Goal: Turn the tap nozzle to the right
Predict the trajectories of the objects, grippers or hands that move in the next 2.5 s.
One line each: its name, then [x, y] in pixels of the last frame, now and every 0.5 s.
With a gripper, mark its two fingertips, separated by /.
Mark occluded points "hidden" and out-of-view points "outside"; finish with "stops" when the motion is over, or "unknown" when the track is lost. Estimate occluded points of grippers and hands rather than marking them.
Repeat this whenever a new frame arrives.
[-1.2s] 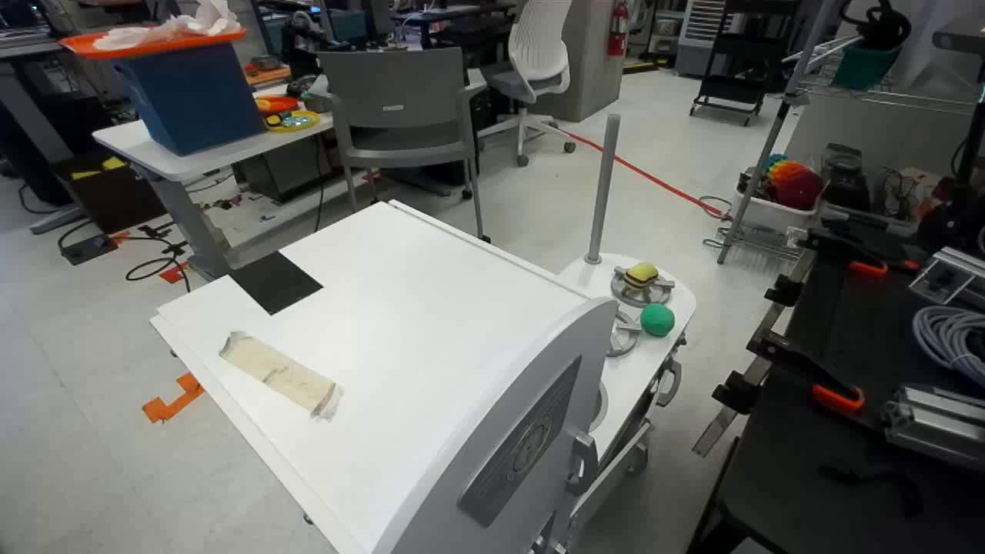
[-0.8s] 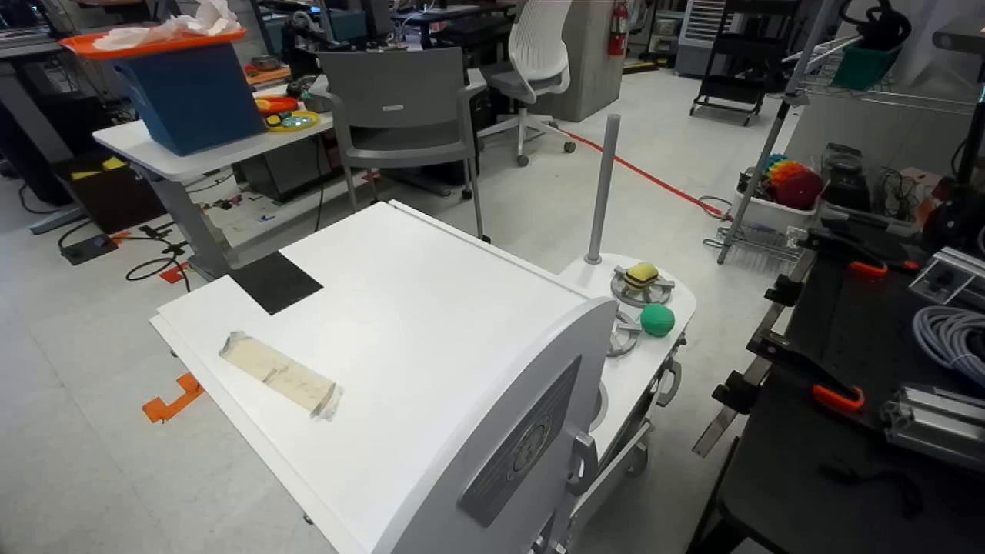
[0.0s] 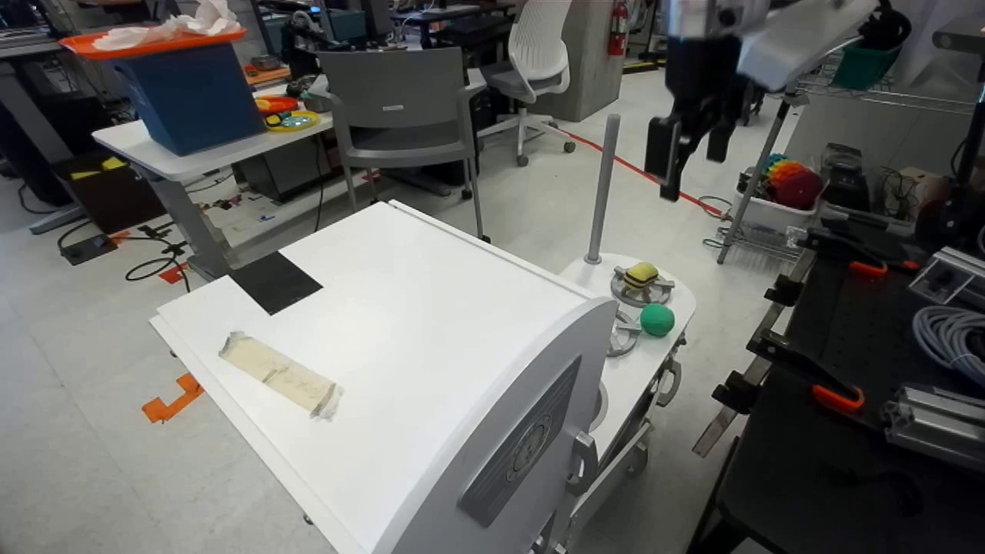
robot gripper: [670, 197]/[716, 160] [634, 262]/[678, 227] [599, 328]/[640, 294] [567, 382]/[605, 350] [554, 375]/[587, 348] [538, 344]/[571, 319]

